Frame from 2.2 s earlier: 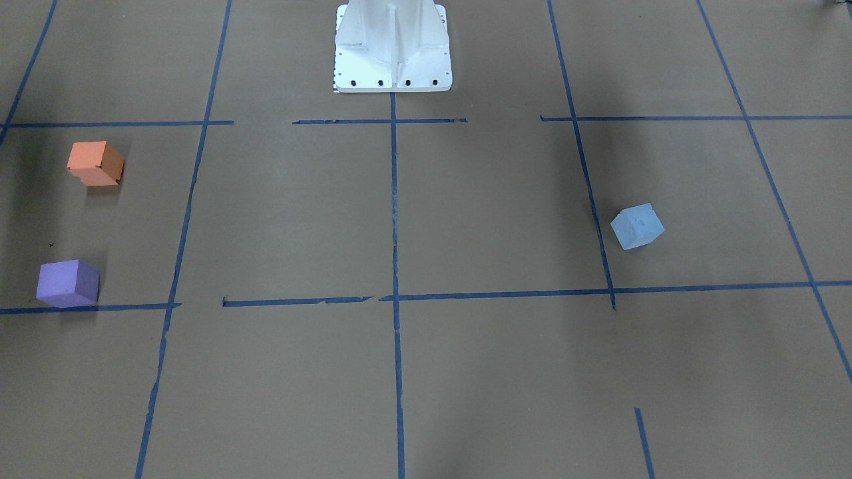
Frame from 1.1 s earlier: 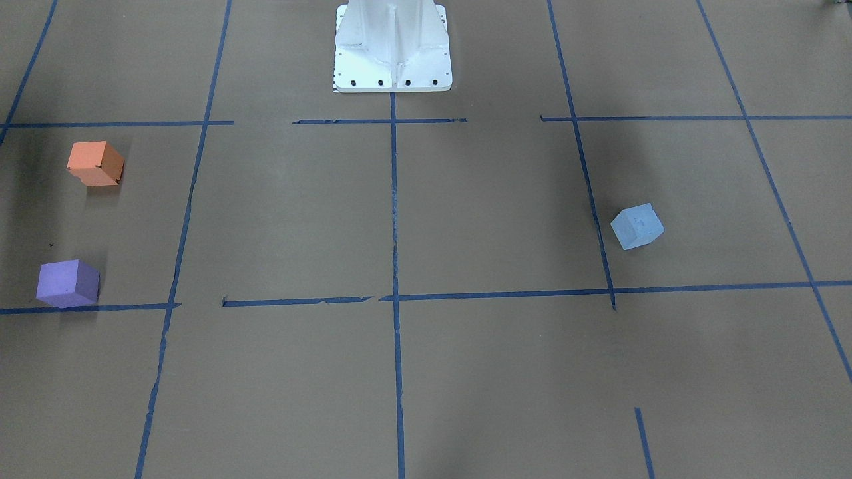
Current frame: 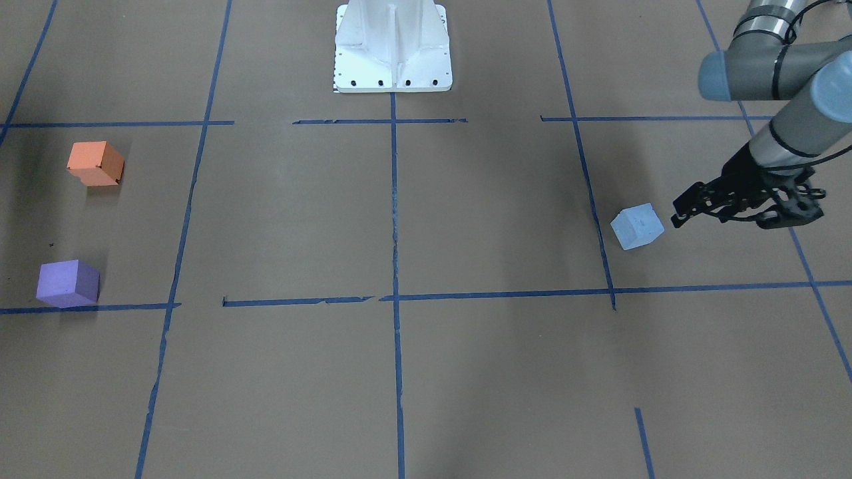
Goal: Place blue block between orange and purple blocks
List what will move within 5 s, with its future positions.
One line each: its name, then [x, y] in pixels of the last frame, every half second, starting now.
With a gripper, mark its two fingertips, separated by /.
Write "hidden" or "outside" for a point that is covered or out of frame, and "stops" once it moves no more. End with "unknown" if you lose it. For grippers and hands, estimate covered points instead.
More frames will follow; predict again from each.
light blue block: [638, 226] [637, 227] [637, 227] [615, 228] [532, 228] [463, 227] [422, 222] [398, 220] stops
robot's left gripper: [718, 220]/[675, 224] [670, 221]/[629, 226] [655, 224]/[614, 230] [636, 230]/[612, 232] [563, 245]/[538, 243] [450, 226]/[425, 226] [410, 219]/[383, 220] [430, 221]/[384, 224] [552, 212]/[500, 211] [787, 206]/[730, 197] outside

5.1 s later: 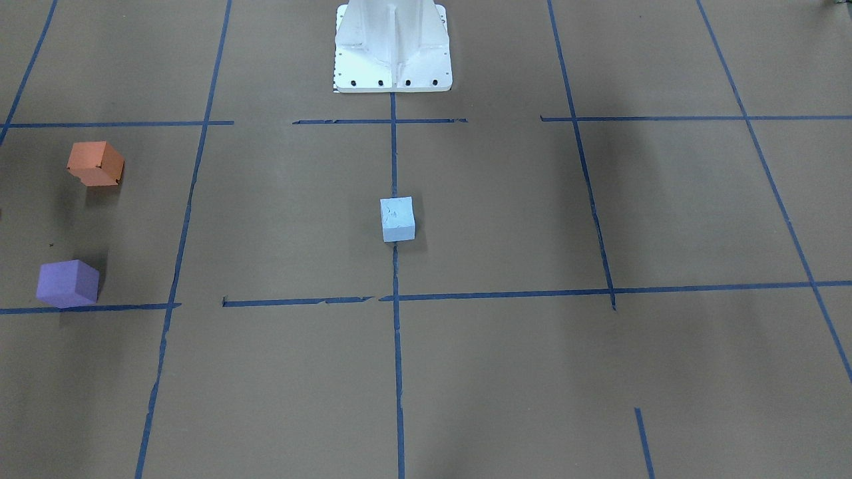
light blue block: [398, 220] [398, 220] [398, 220] [398, 220] [398, 220] [397, 221] [371, 239] [277, 232] [181, 224] [84, 216] [84, 216]
robot's right gripper: outside [207, 215]/[149, 228] [367, 211]/[315, 216] [415, 222]/[366, 226] [418, 226]/[372, 229] [416, 229]/[376, 231] [388, 249]/[360, 249] [262, 257]/[234, 258] [143, 236]/[114, 238] [96, 222]/[67, 223] [93, 220]/[41, 222]

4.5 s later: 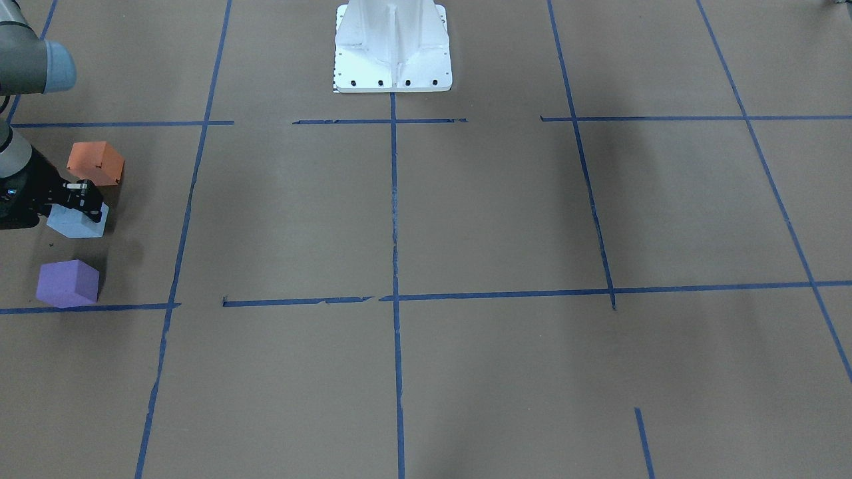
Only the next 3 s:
robot's right gripper: [96, 222]/[65, 223] [91, 220]/[39, 222] outside outside stops

